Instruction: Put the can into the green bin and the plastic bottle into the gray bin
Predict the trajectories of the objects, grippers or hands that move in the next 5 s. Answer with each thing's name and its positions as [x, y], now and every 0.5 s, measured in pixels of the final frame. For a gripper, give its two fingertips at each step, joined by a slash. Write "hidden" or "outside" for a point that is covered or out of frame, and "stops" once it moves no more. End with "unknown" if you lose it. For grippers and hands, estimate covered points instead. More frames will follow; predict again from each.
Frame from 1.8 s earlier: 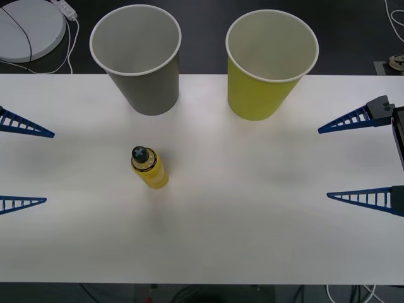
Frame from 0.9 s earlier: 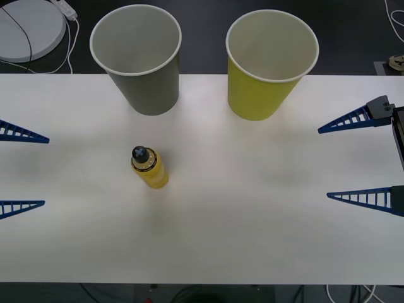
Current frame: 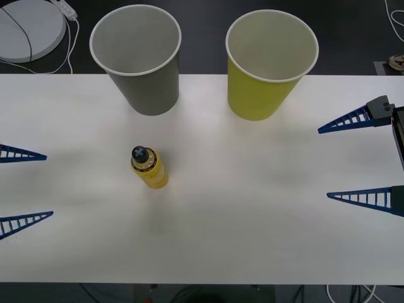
yellow plastic bottle with black cap: [150, 168] [150, 168] [150, 168] [150, 168] [150, 168] [150, 168] [150, 168] [150, 168] [149, 168] [148, 169] [140, 166]
robot's left gripper: [50, 211]/[46, 160] [66, 209]/[56, 161] [92, 206]/[80, 162] [115, 199]/[100, 158] [137, 193]/[120, 153] [152, 187]/[133, 149] [162, 181]/[143, 144] [169, 179]/[149, 144] [168, 173]/[154, 149] [163, 165]/[158, 156] [158, 162]/[153, 153]

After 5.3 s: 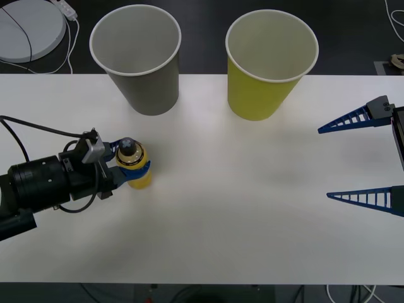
yellow plastic bottle with black cap: [133, 163] [103, 151] [73, 139] [46, 126] [35, 111] [24, 96] [16, 80] [18, 63] [21, 46] [32, 31] [53, 20]
robot's left gripper: [151, 160]/[146, 150] [126, 155]/[122, 145] [92, 138]/[88, 128] [67, 122]/[62, 112] [51, 107]/[46, 97] [34, 90]/[29, 80] [42, 75]/[38, 65] [42, 62]/[38, 52] [50, 46]/[47, 36] [61, 31]/[57, 21] [88, 12]/[83, 3]

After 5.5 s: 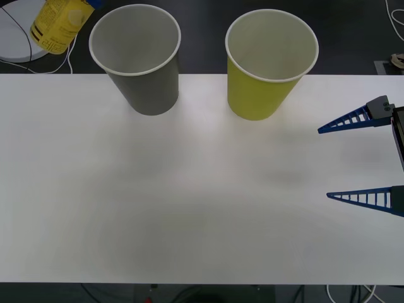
yellow plastic bottle with black cap: [72, 9] [85, 2] [96, 0] [121, 0] [133, 6] [130, 54] [128, 61] [129, 59] [131, 62] [141, 75] [145, 76]
robot's left gripper: [101, 5]/outside outside outside outside outside [161, 11]/outside [165, 20]/outside [150, 25]/outside [126, 37]/outside [109, 56]/[102, 17] [87, 75]/[88, 35]

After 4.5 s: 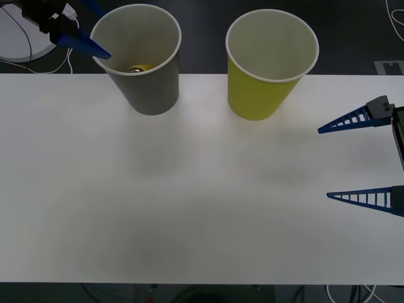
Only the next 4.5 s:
robot's left gripper: [107, 57]/[101, 18] [86, 77]/[87, 37] [85, 100]/[89, 58] [103, 120]/[106, 78] [117, 132]/[117, 87] [113, 151]/[115, 102] [105, 174]/[108, 121] [89, 187]/[95, 131] [85, 191]/[91, 134] [86, 191]/[92, 133]

